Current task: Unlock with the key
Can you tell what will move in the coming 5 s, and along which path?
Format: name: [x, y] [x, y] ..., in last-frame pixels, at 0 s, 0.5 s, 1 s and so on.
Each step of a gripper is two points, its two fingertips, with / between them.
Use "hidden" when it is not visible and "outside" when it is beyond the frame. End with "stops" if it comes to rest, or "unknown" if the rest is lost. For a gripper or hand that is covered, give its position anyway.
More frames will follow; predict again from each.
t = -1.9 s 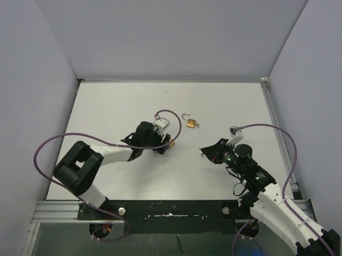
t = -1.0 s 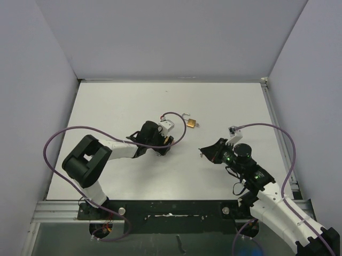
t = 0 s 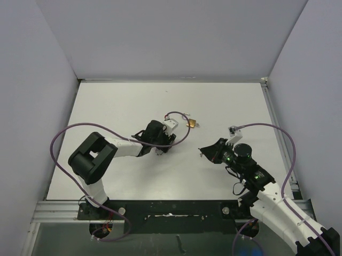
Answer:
large brass long-shackle padlock: [165, 146] [164, 151] [170, 157] [173, 160] stops
small silver keys on ring: [201, 153] [198, 155] [191, 159] [189, 159] [188, 161] [187, 161] stops
robot's left gripper: [163, 140]/[171, 146] [162, 146]/[169, 154] [171, 150]/[174, 161] [176, 155]/[175, 167] stops
robot's right gripper: [201, 149]/[202, 149] [198, 152]/[199, 152] [191, 155]/[192, 155] [189, 156]/[190, 156] [188, 158]/[188, 157] [186, 160]/[186, 160] [186, 160]/[186, 159] [186, 159]/[186, 159] [185, 159]/[186, 159] stops

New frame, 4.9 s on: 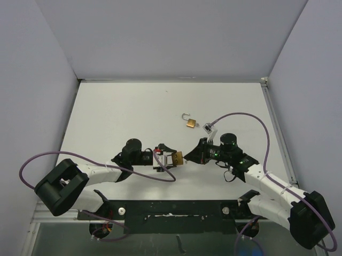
large brass long-shackle padlock: [173, 159] [174, 160] [177, 160] [179, 160] [179, 157] [182, 159] [182, 159] [181, 158] [181, 159] [181, 154] [182, 152]
small silver keys on ring: [185, 159] [185, 160] hidden [191, 157] [191, 152] [193, 154] [193, 154] [192, 154] [192, 155] [191, 147] [192, 145]
robot's left gripper: [177, 153]/[177, 166] [179, 154]/[178, 167] [180, 154]/[181, 166] [181, 153]/[182, 166] [180, 150]/[183, 162] [184, 151]/[186, 163] [183, 152]/[185, 164] [183, 151]/[185, 162] [182, 152]/[184, 164] [181, 145]/[185, 157] [183, 142]/[188, 153]
robot's right gripper: [184, 157]/[185, 157] [183, 158]/[184, 157] [182, 157]/[186, 155] [191, 146]/[198, 145] [197, 149]/[206, 149] [195, 151]/[205, 149] [195, 153]/[205, 151] [195, 154]/[205, 152] [193, 155]/[203, 152] [203, 145]/[213, 145] [197, 145]/[203, 145]

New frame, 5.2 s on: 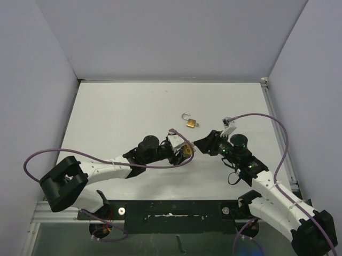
large brass long-shackle padlock: [183, 153] [183, 153] [183, 153] [183, 153] hidden hidden [188, 148] [190, 148] hidden [187, 151] [189, 153]
robot's right gripper: [195, 142]/[200, 142] [193, 140]/[198, 140] [192, 141]/[195, 141] [191, 142]/[194, 142] [192, 142]/[193, 142] [194, 143]/[195, 143] [196, 142]/[197, 143] [196, 142]/[198, 143] [195, 139]/[204, 141] [192, 143]/[199, 143] [191, 145]/[194, 145]

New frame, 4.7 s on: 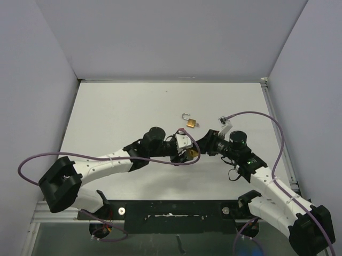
large brass long-shackle padlock: [188, 154] [190, 153] [189, 151] [188, 148] [188, 148] [189, 151] [191, 151] [192, 150] [192, 149] [192, 147] [192, 145]
robot's left gripper: [190, 146]/[193, 158] [191, 145]/[194, 157] [189, 142]/[192, 153] [187, 140]/[191, 151] [186, 141]/[190, 152] [190, 145]/[193, 157] [189, 142]/[194, 155] [181, 141]/[188, 153] [180, 144]/[189, 156] [169, 136]/[181, 143] [165, 133]/[178, 139]

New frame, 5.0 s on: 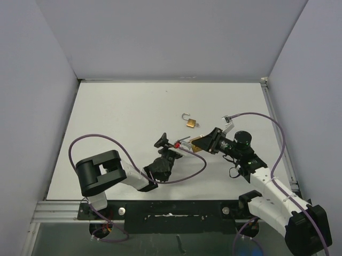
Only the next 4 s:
large brass long-shackle padlock: [192, 145] [193, 143] [187, 145] [182, 148] [181, 150] [184, 152] stops
small silver keys on ring: [201, 136] [202, 134] hidden hidden hidden [196, 150] stops
robot's left gripper: [165, 133]/[178, 139] [148, 141]/[161, 146] [140, 140]/[155, 144] [142, 142]/[157, 148] [143, 143]/[157, 149] [142, 142]/[157, 148] [140, 142]/[155, 146] [124, 136]/[139, 135] [120, 138]/[135, 137]
robot's right gripper: [193, 141]/[195, 142] [193, 140]/[195, 141] [185, 143]/[187, 144] [183, 145]/[185, 146] [180, 147]/[184, 149] [183, 142]/[193, 147] [197, 144]/[214, 151] [221, 140]/[239, 151] [237, 146]/[253, 160]

